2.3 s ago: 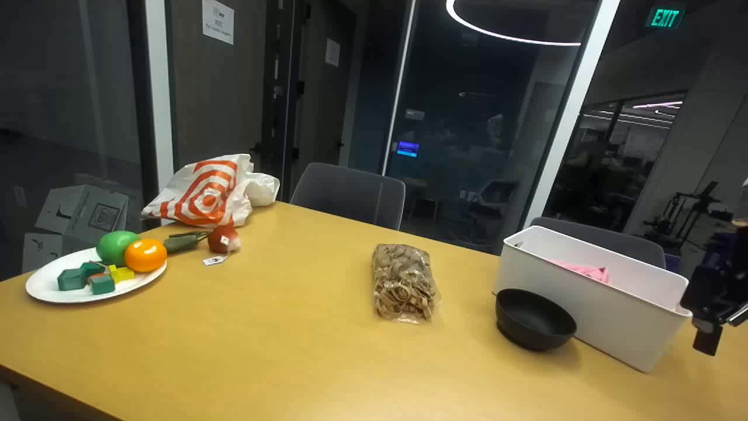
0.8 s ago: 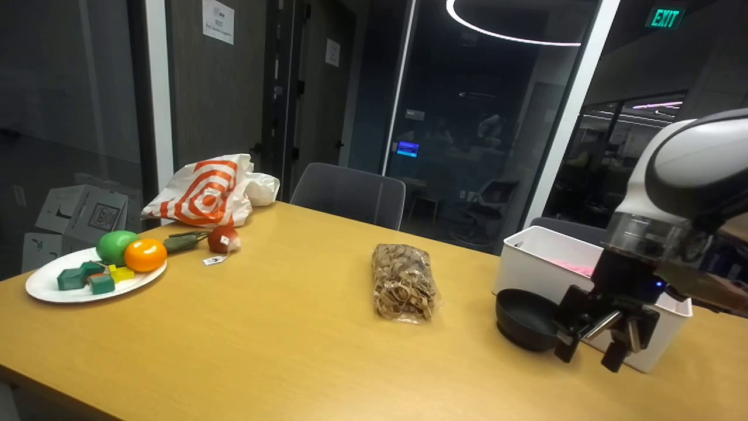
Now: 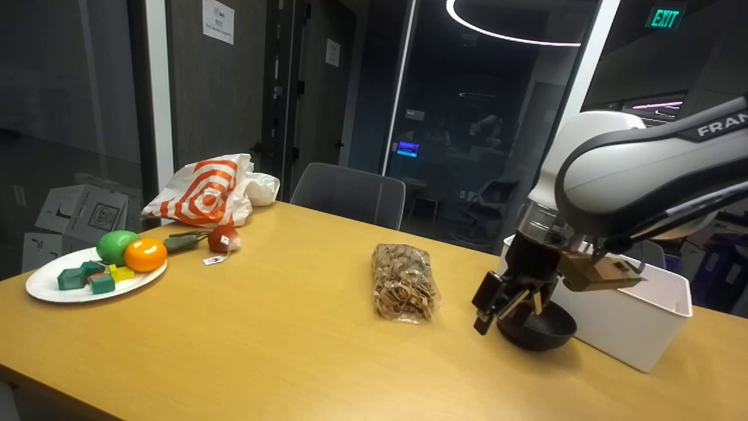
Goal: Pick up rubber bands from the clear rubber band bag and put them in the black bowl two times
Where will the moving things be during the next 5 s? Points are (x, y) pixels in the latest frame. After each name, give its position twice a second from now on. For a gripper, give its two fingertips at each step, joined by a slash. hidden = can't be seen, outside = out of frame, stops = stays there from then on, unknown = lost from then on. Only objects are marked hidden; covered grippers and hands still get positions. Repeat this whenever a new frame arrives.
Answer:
bunch of tan rubber bands: (406, 303) (406, 303) (406, 303) (406, 303) (406, 303) (406, 303) (406, 303) (406, 303) (407, 305) (420, 307) (433, 308)
tan rubber band: (389, 308) (389, 308) (389, 308) (389, 308) (389, 308) (389, 308) (389, 308) (389, 308) (389, 308) (383, 312) (376, 316)
tan rubber band: (409, 309) (409, 309) (409, 309) (409, 309) (409, 309) (409, 309) (409, 309) (409, 309) (409, 309) (419, 322) (429, 335)
tan rubber band: (411, 305) (411, 305) (411, 305) (411, 305) (411, 305) (411, 305) (411, 305) (411, 305) (411, 305) (424, 307) (436, 308)
gripper: (517, 325)/(482, 331) (453, 326)/(421, 339) (440, 326)/(409, 337) (424, 317)/(394, 326) (425, 308)/(396, 316) (423, 297)/(395, 305) (423, 295)/(395, 306) (423, 291)/(399, 304) (413, 297)/(405, 301) (412, 303)/(409, 304) (417, 307)/(414, 308)

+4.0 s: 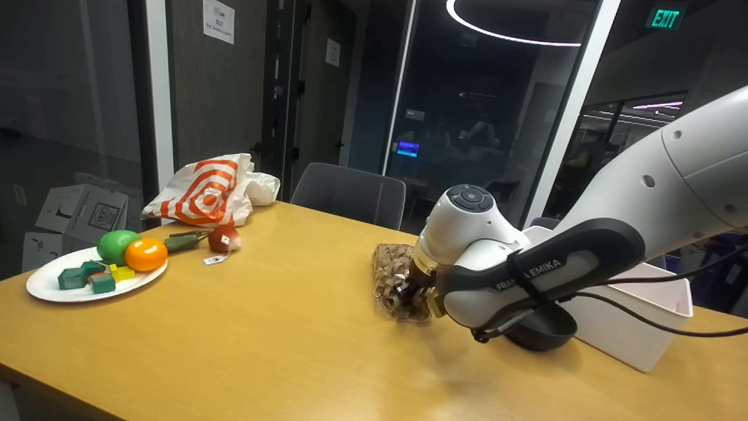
bunch of tan rubber bands: (407, 305) (420, 307) (433, 308) (448, 309) (494, 292) (531, 296) (522, 308) (521, 313) stops
tan rubber band: (389, 308) (383, 312) (376, 316) (370, 320) stops
tan rubber band: (409, 309) (419, 322) (429, 335) (438, 347) stops
tan rubber band: (411, 305) (424, 307) (436, 308) (449, 310) (475, 310) (483, 313) stops
gripper: (413, 297)/(405, 301) (412, 303)/(409, 304) (417, 307)/(414, 308) (450, 303)/(447, 304) (497, 284)/(493, 285) (536, 291)/(532, 291) (550, 294)/(528, 295) (525, 288)/(491, 288) (475, 306)/(445, 313) (434, 308)/(410, 319) (417, 306)/(393, 317)

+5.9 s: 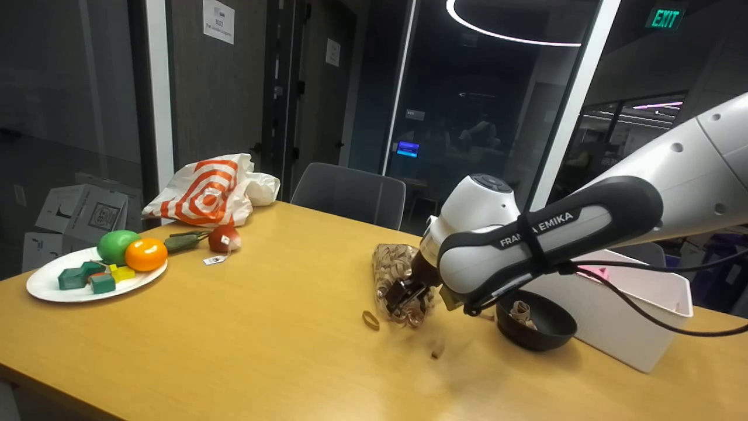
bunch of tan rubber bands: (404, 301) (404, 301) (404, 301) (404, 302) (404, 303) (405, 304) (412, 304) (436, 302) (473, 293) (511, 292) (532, 303)
gripper: (417, 298)/(390, 310) (420, 291)/(391, 304) (420, 295)/(391, 308) (414, 296)/(396, 303) (407, 299)/(406, 300) (399, 302)/(397, 302) (407, 301)/(405, 301) (436, 301)/(433, 301) (473, 290)/(471, 290) (519, 286)/(516, 286) (540, 298)/(531, 297)

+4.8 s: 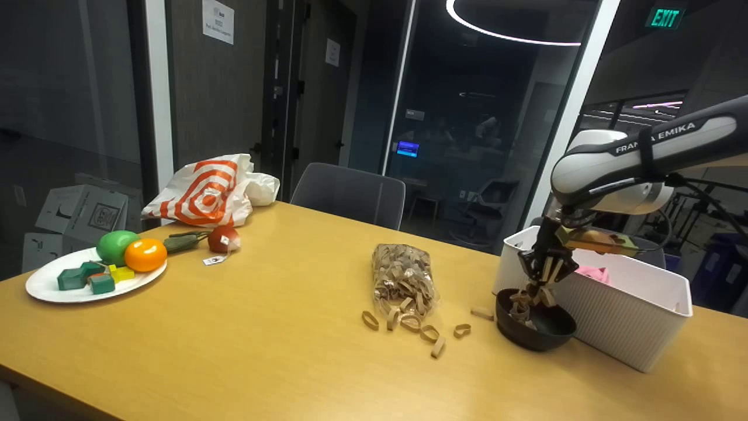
bunch of tan rubber bands: (532, 298) (532, 310) (533, 322) stops
gripper: (536, 295)/(534, 294) (543, 296)/(522, 294) (522, 288)/(489, 288) (502, 284)/(477, 294) (493, 287)/(473, 302) (489, 298)/(472, 315) (483, 308)/(471, 322) (476, 312)/(472, 316) (475, 311)/(472, 315) (478, 305)/(469, 316) (482, 288)/(469, 307)

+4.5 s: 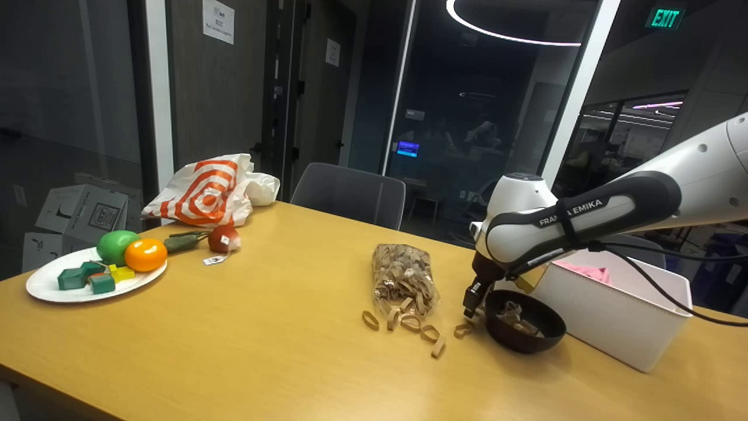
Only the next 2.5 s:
bunch of tan rubber bands: (511, 313) (515, 313) (520, 313) (526, 313) (531, 311) (533, 310)
bunch of tan rubber bands: (524, 325) (528, 324) (532, 323) (537, 323) (541, 320) (543, 319)
black bowl: (524, 322) (526, 319) (529, 317) (534, 314) (539, 312) (541, 311)
gripper: (478, 305)/(469, 316) (483, 289)/(469, 308) (486, 294)/(474, 314) (494, 297)/(482, 317) (501, 293)/(488, 313) (501, 293)/(489, 313)

